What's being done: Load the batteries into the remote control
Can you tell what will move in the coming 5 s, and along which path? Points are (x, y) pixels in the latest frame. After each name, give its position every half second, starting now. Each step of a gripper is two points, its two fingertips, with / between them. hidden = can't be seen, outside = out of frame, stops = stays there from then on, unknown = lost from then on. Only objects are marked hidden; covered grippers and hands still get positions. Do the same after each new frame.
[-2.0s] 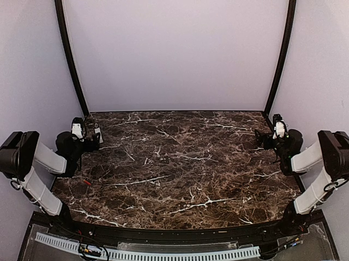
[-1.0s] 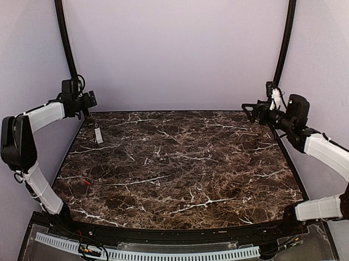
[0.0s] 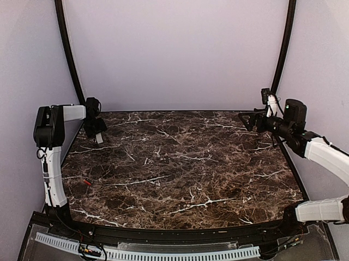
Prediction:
white remote control: (99, 135) (114, 119) (148, 86) (164, 84) (169, 88) (176, 93) (179, 102) (180, 104) (181, 94) (181, 90) (180, 85)
flat white battery cover: (99, 135) (115, 119) (149, 86) (166, 84) (170, 88) (177, 93) (180, 101) (182, 103) (183, 92) (183, 88) (182, 83)
robot's left gripper: (93, 136)/(104, 131) (107, 131)/(111, 129) (145, 70)/(147, 71) (170, 86)/(168, 90) (170, 85)/(168, 89) (169, 90)/(168, 103) (173, 98)/(172, 112) (184, 106)/(183, 112) (183, 95)/(182, 97) (184, 91)/(183, 92) (182, 87)/(180, 87)
robot's right gripper: (239, 115)/(254, 112) (239, 115)/(253, 112) (202, 102)/(208, 89) (167, 107)/(169, 95) (164, 106)/(164, 100) (178, 115)/(178, 108) (188, 119)/(188, 112) (190, 123)/(189, 116) (198, 133)/(199, 101) (183, 122)/(192, 90) (190, 98)/(194, 87)

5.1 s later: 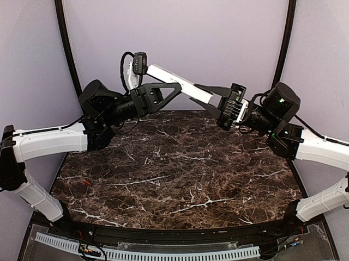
white remote control: (179, 84) (180, 86) (179, 86) (178, 86) (177, 87) (177, 89) (176, 93) (165, 92) (150, 91) (143, 90) (150, 104)
flat white battery cover: (181, 82) (182, 83) (181, 83) (181, 83) (180, 82) (181, 80) (184, 71) (199, 104) (217, 151) (213, 163) (213, 167)
robot's left gripper: (182, 87)/(180, 87) (181, 86)/(179, 87) (181, 87)/(179, 88) (181, 88)/(179, 89) (180, 88)/(179, 90) (180, 89)/(179, 90) (180, 94)/(180, 96) (159, 91)/(160, 93) (151, 91)/(153, 94) (146, 91)/(146, 94) (152, 103)/(152, 108)
robot's right gripper: (190, 98)/(194, 87) (194, 113)/(203, 85) (215, 100)/(221, 85) (208, 105)/(210, 97) (208, 101)/(209, 98) (210, 95)/(210, 95) (212, 83)/(213, 83) (223, 87)/(223, 87) (230, 152)/(230, 153) (228, 163)/(232, 167) (219, 120)/(231, 120)

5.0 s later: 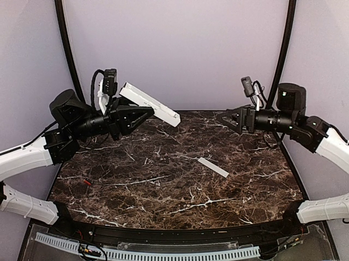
white remote control: (150, 104) (153, 124) (153, 128) (157, 125) (171, 135) (191, 167) (193, 180) (193, 183) stops
robot's left gripper: (153, 104)/(153, 110) (157, 125)/(155, 132) (158, 128)/(155, 136) (159, 128)/(157, 135) (144, 101)/(154, 117) (98, 131)/(117, 122) (78, 166)/(94, 149) (72, 175)/(85, 157) (70, 180)/(79, 167) (75, 185)/(81, 175) (82, 184)/(87, 178)
robot's right gripper: (217, 118)/(227, 115) (167, 147)/(165, 122) (161, 144)/(162, 125) (160, 140)/(161, 134) (181, 129)/(185, 125) (194, 174)/(199, 170) (195, 185)/(200, 182) (192, 189)/(201, 182) (193, 178)/(202, 171) (196, 181)/(204, 174) (198, 183)/(207, 176)

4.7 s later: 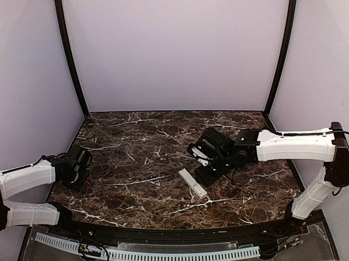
red and orange battery: (87, 182) (87, 182) hidden hidden hidden hidden hidden hidden (83, 135) (106, 115) (130, 95)
robot's left gripper: (77, 184)/(83, 176) (83, 183)/(87, 177) (82, 185)/(85, 180) (81, 186)/(84, 181) (80, 189)/(83, 184) (84, 188)/(87, 184) (82, 188)/(85, 185) (80, 188)/(81, 187) (76, 153)/(76, 151) (108, 104)/(109, 103) (132, 94)/(133, 93)
robot's right gripper: (197, 180)/(206, 174) (200, 185)/(209, 179) (201, 187)/(210, 180) (201, 187)/(210, 180) (201, 187)/(210, 180) (201, 186)/(211, 179) (203, 185)/(213, 177) (205, 184)/(214, 176) (190, 168)/(199, 160) (151, 132)/(159, 125) (131, 111)/(138, 106)

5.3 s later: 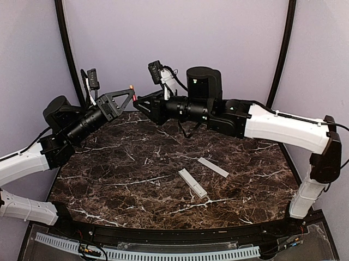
red and orange battery: (133, 93) (133, 93) (136, 95) (137, 99) (149, 108) (171, 136) (168, 145) (167, 146) stops
robot's left gripper: (132, 92)/(133, 91) (132, 92)/(133, 91) (136, 94)/(137, 94) (136, 99)/(139, 98) (130, 102)/(137, 105) (133, 122)/(135, 145) (154, 148)/(150, 167) (162, 143)/(159, 157) (160, 139)/(157, 154) (166, 138)/(161, 155) (167, 141)/(165, 149)
robot's right gripper: (134, 104)/(138, 102) (131, 104)/(135, 102) (133, 105)/(135, 104) (136, 108)/(138, 107) (150, 113)/(151, 112) (177, 144)/(177, 142) (173, 154)/(174, 152) (170, 156)/(171, 155) stops

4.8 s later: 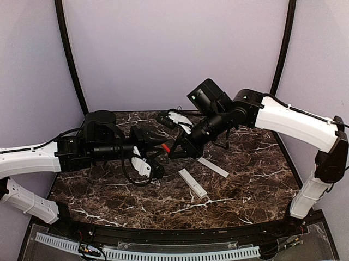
white remote control: (193, 183) (193, 183) (193, 183) (193, 183) (193, 183) (193, 183) (193, 183) (193, 183) (192, 185) (186, 188) (184, 188)
red and orange battery: (166, 148) (165, 150) (167, 151) (167, 145) (169, 146) (198, 145) (220, 151) (222, 155) (221, 157) (213, 162) (206, 169)
robot's left gripper: (167, 140)/(164, 150) (167, 146)/(166, 149) (167, 148)/(167, 151) (171, 144)/(171, 147) (171, 144)/(171, 147) (170, 134)/(171, 162) (189, 156)/(179, 176) (191, 168)/(180, 183) (188, 177)/(183, 185) (177, 184)/(175, 191) (169, 186)/(169, 199)
robot's right gripper: (169, 157)/(170, 155) (170, 156)/(171, 155) (178, 154)/(183, 142) (171, 141)/(175, 137) (170, 145)/(170, 144) (190, 141)/(191, 141) (223, 151)/(224, 151) (225, 154)/(226, 154) (224, 155)/(225, 155) (215, 160)/(216, 160) (205, 169)/(206, 169)

